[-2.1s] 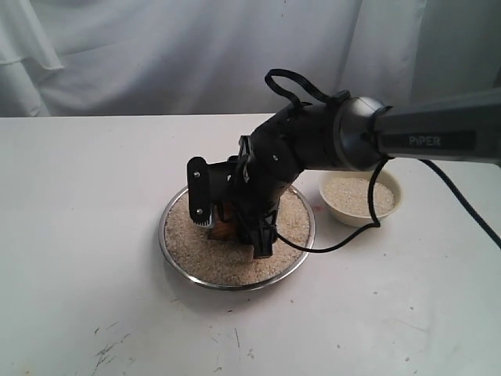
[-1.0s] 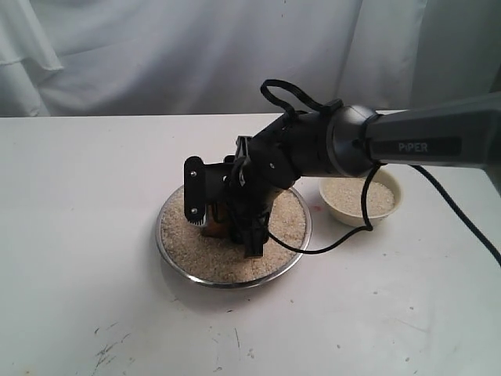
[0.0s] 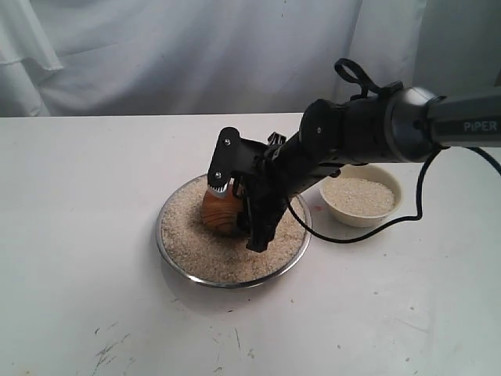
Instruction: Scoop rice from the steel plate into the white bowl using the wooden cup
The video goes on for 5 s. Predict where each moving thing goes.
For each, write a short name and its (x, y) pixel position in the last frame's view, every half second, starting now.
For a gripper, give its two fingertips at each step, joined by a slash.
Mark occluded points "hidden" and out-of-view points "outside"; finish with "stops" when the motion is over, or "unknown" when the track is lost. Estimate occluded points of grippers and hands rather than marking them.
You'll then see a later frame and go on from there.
wooden cup: (222, 210) (223, 212) (233, 218) (237, 221) (235, 220) (233, 217) (228, 211) (227, 207) (228, 200) (230, 194) (231, 189)
robot's right gripper: (237, 231)/(247, 186) (232, 212)/(244, 166) (255, 239)/(262, 194) (260, 243)/(261, 197) (251, 234)/(258, 187) (247, 239)/(254, 193) (238, 240)/(251, 192) (233, 239)/(252, 194) (225, 235)/(253, 199) (226, 235)/(257, 202) (234, 207)/(252, 163)

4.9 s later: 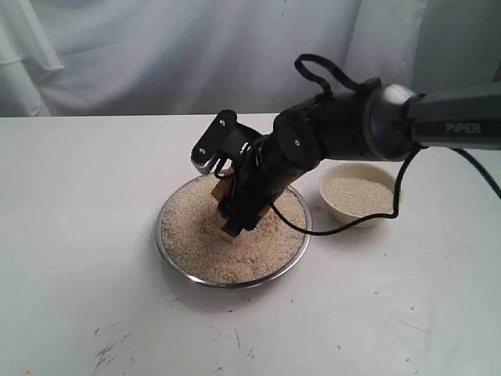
robot's right gripper: (230, 215)/(253, 175) (261, 211)/(252, 161) (291, 201)/(267, 156) (311, 194)/(279, 157) (314, 197)/(281, 162) (308, 205)/(272, 174) (287, 219)/(251, 187) (275, 225)/(241, 191) (248, 228)/(223, 186) (238, 227)/(228, 181) (226, 222)/(235, 178)

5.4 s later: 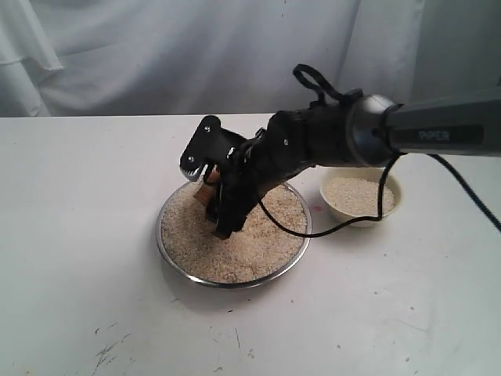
wooden cup: (213, 190) (257, 170) (317, 138) (377, 131) (385, 156) hidden hidden hidden hidden hidden hidden
robot's right gripper: (214, 216)/(234, 174) (245, 200)/(277, 158) (300, 158)/(345, 128) (360, 164)/(398, 127) (380, 174)/(406, 129) (378, 170)/(397, 122) (383, 172)/(391, 122) stops

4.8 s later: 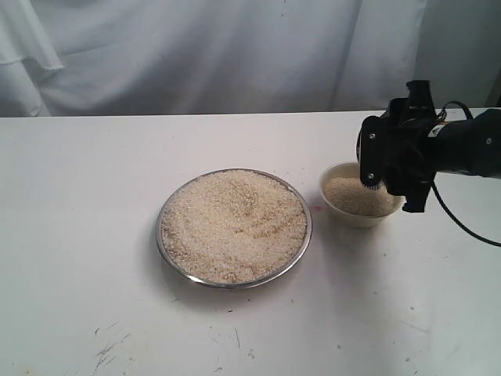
robot's right gripper: (386, 172)/(388, 122) (382, 173)/(389, 123) (385, 177)/(381, 127) (383, 171)/(373, 123) (379, 170)/(380, 121) (381, 161)/(390, 112) (376, 155)/(398, 110) (370, 154)/(393, 109) (374, 160)/(390, 113) (385, 172)/(392, 124) (402, 177)/(399, 128)

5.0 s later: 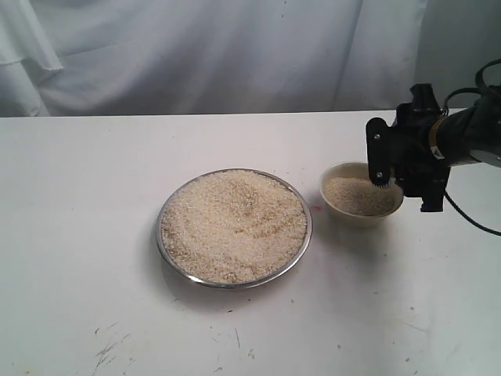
wooden cup: hidden (393, 146) (384, 150) (378, 148) (373, 146) (371, 142) (370, 134) (367, 123) (349, 127) (312, 142) (276, 157)
robot's right gripper: (402, 177)/(399, 128) (408, 173)/(391, 127) (407, 176)/(386, 132) (410, 170)/(384, 128) (405, 161)/(372, 123) (406, 150)/(369, 115) (402, 146)/(364, 113) (394, 146)/(396, 92) (316, 145)/(343, 96) (264, 165)/(281, 110) (277, 179)/(273, 127)

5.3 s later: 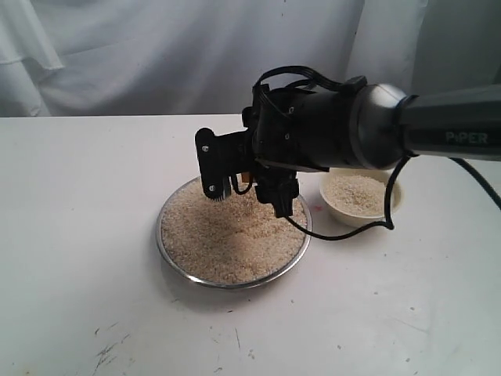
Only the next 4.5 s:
wooden cup: (254, 166) hidden hidden (280, 159) (279, 161) hidden (253, 183) hidden hidden hidden
robot's right gripper: (270, 180)/(261, 130) (291, 162)/(272, 117) (299, 171)/(272, 134) (301, 174)/(269, 142) (289, 182)/(254, 153) (268, 203)/(232, 176) (267, 209)/(233, 180) (260, 220)/(230, 185) (248, 225)/(223, 185) (239, 233)/(222, 188)

